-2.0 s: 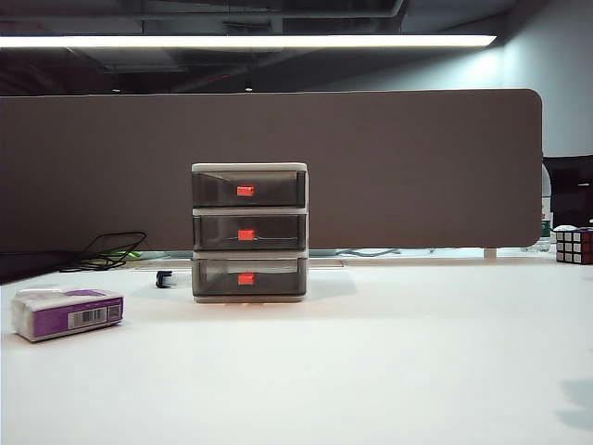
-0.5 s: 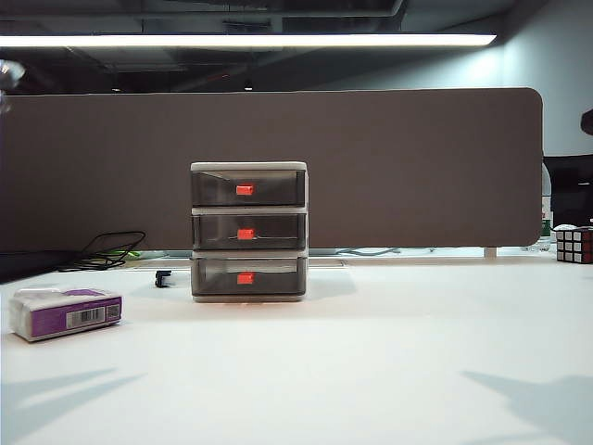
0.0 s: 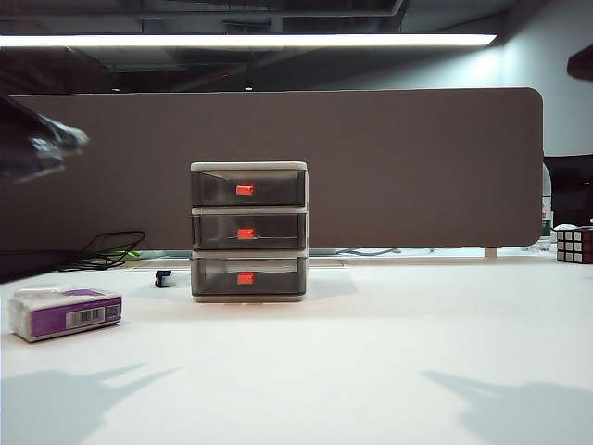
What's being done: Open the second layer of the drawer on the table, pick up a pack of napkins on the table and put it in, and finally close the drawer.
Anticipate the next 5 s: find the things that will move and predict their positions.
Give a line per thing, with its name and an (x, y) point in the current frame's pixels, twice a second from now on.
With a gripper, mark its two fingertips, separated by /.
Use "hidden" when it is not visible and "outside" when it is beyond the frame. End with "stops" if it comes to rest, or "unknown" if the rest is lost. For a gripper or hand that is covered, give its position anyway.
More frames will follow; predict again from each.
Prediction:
robot's left gripper: (56, 155)/(71, 140) (150, 210)/(168, 203) (262, 207)/(282, 200) (206, 218)/(229, 215) (233, 240)/(256, 239) (230, 238)/(253, 237) (231, 226)/(254, 225) (230, 228)/(253, 227) (236, 229)/(259, 228) (234, 242)/(257, 242) (234, 232)/(256, 231)
robot's right gripper: (575, 66)/(575, 66) (513, 76)/(513, 76) (399, 113)/(399, 113) (345, 156)/(345, 156) (329, 166)/(329, 166) stops

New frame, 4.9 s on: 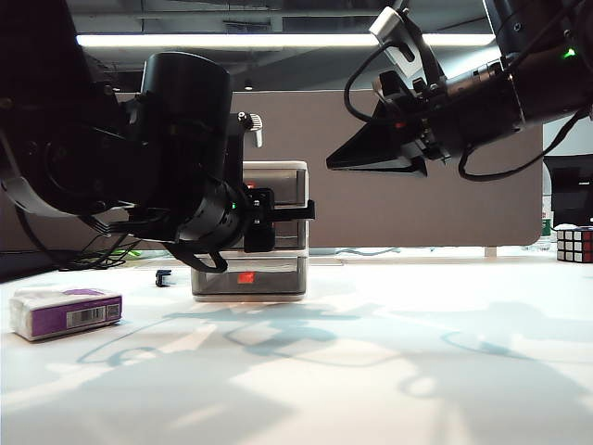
robot's left gripper: (234, 232)/(256, 231) (243, 231)/(248, 231) (240, 229)/(243, 229) (238, 230)/(242, 230) (242, 237)/(246, 237) (235, 239)/(239, 239) (252, 238)/(275, 236) (240, 238)/(262, 237) (244, 230)/(265, 230) (244, 239)/(266, 240) (241, 235)/(262, 236)
robot's right gripper: (329, 163)/(329, 163) (329, 163)/(329, 163) (308, 161)/(308, 161) (269, 183)/(269, 183) (265, 188)/(265, 188) (270, 185)/(270, 185) (265, 188)/(265, 188) stops

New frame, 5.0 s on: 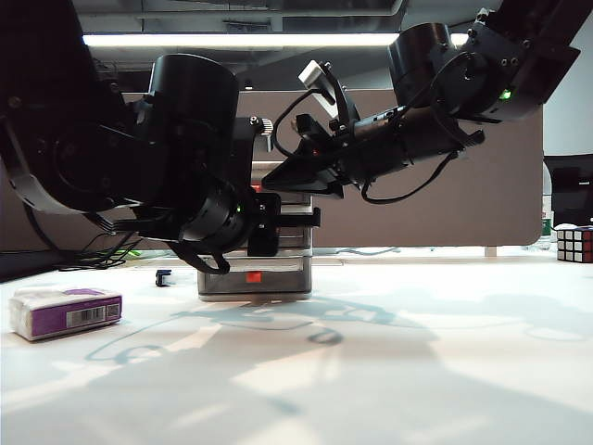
purple and white napkin pack: (67, 313) (67, 313) (67, 313) (67, 313) (67, 313) (67, 313) (67, 313) (67, 313) (67, 313) (67, 313) (74, 303)
translucent second drawer with red handle: (255, 231) (257, 231) (254, 232) (244, 234) (236, 238) stops
robot's left gripper: (241, 235)/(262, 235) (252, 234)/(256, 234) (262, 235)/(265, 235) (222, 235)/(226, 235) (233, 245)/(237, 245) (150, 182)/(181, 181) outside/(28, 232) (10, 265)/(57, 269) (54, 285)/(97, 293) (58, 315)/(98, 327) (73, 310)/(92, 316)
robot's right gripper: (264, 184)/(264, 184) (264, 184)/(264, 184) (263, 172)/(263, 172) (262, 187)/(262, 187) (262, 184)/(262, 184) (261, 189)/(261, 189) (255, 198)/(255, 198) stops

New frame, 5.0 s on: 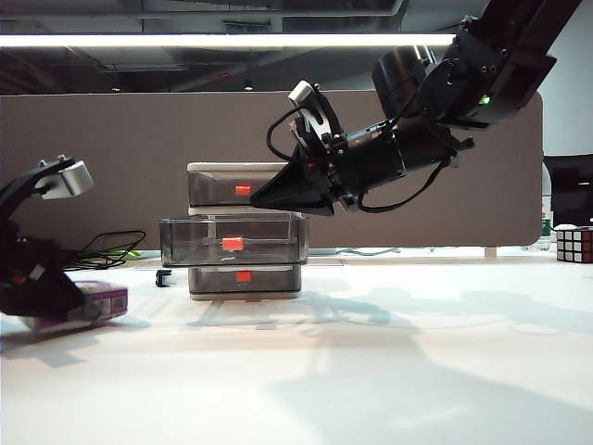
purple and white napkin pack: (72, 307) (133, 169) (193, 180) (229, 207) (249, 237) (249, 241) (249, 241) (247, 239) (254, 237) stops
translucent second drawer with red handle: (234, 239) (234, 239) (234, 239) (234, 239) (234, 239) (234, 239) (234, 239) (234, 238) (242, 235) stops
robot's left gripper: (72, 311)/(92, 317) (127, 179)/(146, 185) (199, 170)/(214, 174) (250, 202)/(265, 207) (244, 196)/(268, 202) (207, 171)/(210, 169) (203, 247)/(204, 246) (217, 250)/(219, 249) (229, 246)/(230, 246) (229, 262)/(230, 262) (236, 242)/(237, 242)
robot's right gripper: (252, 201)/(252, 201) (253, 201)/(253, 201) (284, 131)/(284, 131) (289, 124)/(289, 124) (289, 126)/(289, 126) (287, 105)/(287, 105) (259, 131)/(259, 131) (255, 157)/(255, 157) (258, 172)/(258, 172) (248, 110)/(248, 110) (243, 159)/(243, 159)

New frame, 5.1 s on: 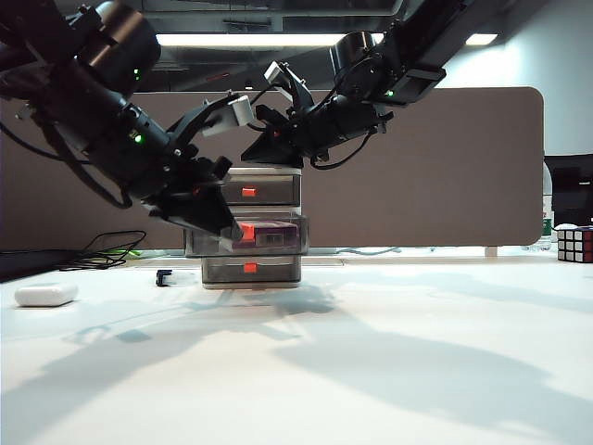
robot's left gripper: (236, 237)/(238, 238) (230, 224)/(231, 225) (240, 225)/(242, 225) (245, 225)/(246, 225) (159, 156)/(161, 157) (19, 75)/(22, 74) outside outside outside outside outside
robot's right gripper: (243, 160)/(243, 160) (243, 163)/(243, 163) (244, 164)/(244, 164) (245, 165)/(245, 165) (286, 112)/(286, 112) (365, 21)/(365, 21) (535, 43)/(535, 43) outside outside outside outside

